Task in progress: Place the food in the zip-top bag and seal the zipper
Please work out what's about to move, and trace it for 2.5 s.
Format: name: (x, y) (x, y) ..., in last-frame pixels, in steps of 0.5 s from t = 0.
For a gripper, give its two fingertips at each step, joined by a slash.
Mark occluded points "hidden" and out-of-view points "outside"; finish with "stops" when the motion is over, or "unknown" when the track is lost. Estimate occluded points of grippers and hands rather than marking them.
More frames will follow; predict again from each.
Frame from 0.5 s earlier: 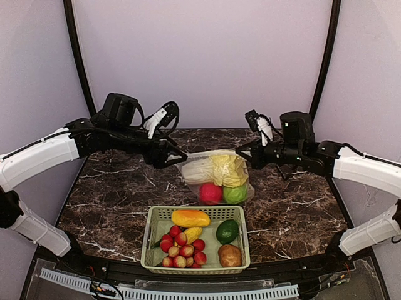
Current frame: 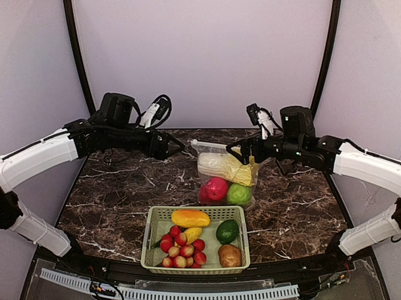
clear zip-top bag of food: (226, 175) (238, 160) stops
left gripper: (184, 146)/(184, 149) (161, 149)/(161, 151) (114, 150)/(111, 160) (103, 149)/(100, 162) (101, 152)/(98, 165) (101, 153)/(98, 166)
right gripper: (227, 147)/(228, 151) (252, 130)/(254, 134) (290, 136)/(296, 147) (302, 152)/(307, 167) (305, 159)/(310, 179) (306, 160)/(310, 181)

